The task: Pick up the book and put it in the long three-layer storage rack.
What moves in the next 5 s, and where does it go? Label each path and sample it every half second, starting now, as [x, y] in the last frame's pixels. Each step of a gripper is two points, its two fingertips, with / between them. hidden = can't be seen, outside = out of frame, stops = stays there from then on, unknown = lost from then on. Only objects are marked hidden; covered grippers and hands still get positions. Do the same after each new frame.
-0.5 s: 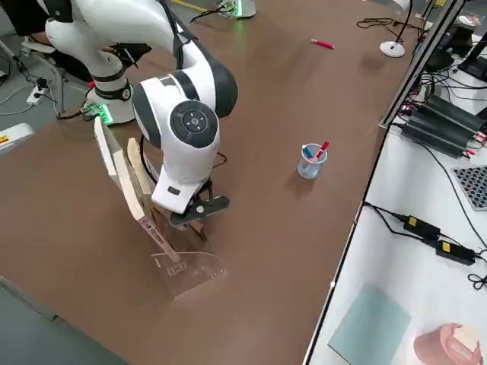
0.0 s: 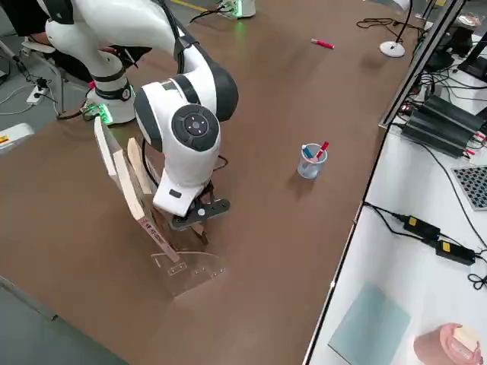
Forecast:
robot's right gripper: [182, 204]/[187, 202] [183, 204]/[188, 203] [185, 203]/[191, 202] [188, 203]/[193, 202] [190, 204]/[195, 202] [189, 205]/[195, 203] [190, 205]/[195, 203] [189, 207]/[199, 203] [182, 209]/[203, 202] [176, 206]/[208, 195] [178, 191]/[211, 180]

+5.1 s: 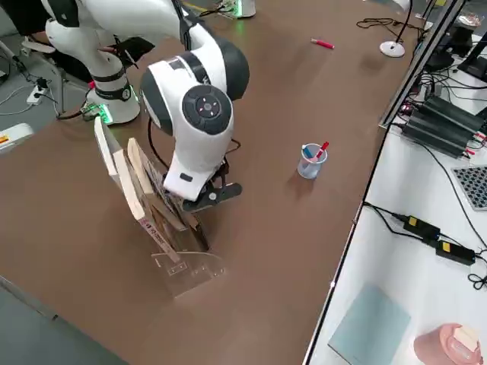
robot's right gripper: [179, 189]/[213, 178] [188, 185]/[220, 173] [216, 178]/[241, 160] [235, 168]/[257, 147] [250, 160]/[268, 140] [270, 142]/[286, 124] [281, 124]/[295, 107] [281, 88]/[296, 74] [266, 68]/[283, 55] [257, 63]/[273, 50] [254, 64]/[269, 50]

